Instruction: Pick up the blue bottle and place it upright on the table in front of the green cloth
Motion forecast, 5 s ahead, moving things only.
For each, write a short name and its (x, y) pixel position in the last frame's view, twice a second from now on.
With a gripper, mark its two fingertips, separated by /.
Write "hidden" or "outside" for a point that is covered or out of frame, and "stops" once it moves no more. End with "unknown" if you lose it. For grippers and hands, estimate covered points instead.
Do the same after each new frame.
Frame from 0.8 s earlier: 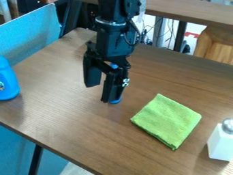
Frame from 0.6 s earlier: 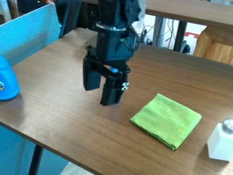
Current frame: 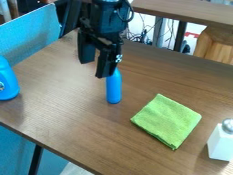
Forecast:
slim blue bottle: (114, 81) (114, 81) (114, 81) (114, 81) (113, 81) (113, 81) (124, 72) (150, 115) (170, 156) (171, 157) (170, 158)
black robot gripper: (88, 62)/(103, 76) (93, 53)/(109, 66) (95, 56)/(112, 69) (98, 60)/(115, 72) (102, 63)/(115, 72) (106, 66)/(114, 71) (115, 56)/(123, 60) (140, 95)/(148, 103) (164, 136)/(170, 147) (168, 136)/(173, 149) (169, 121)/(178, 146)

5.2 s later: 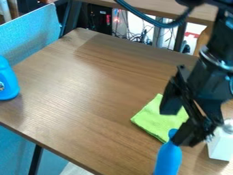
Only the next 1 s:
black robot gripper: (169, 114)/(180, 144) (141, 85)/(159, 106) (142, 77)/(163, 93)

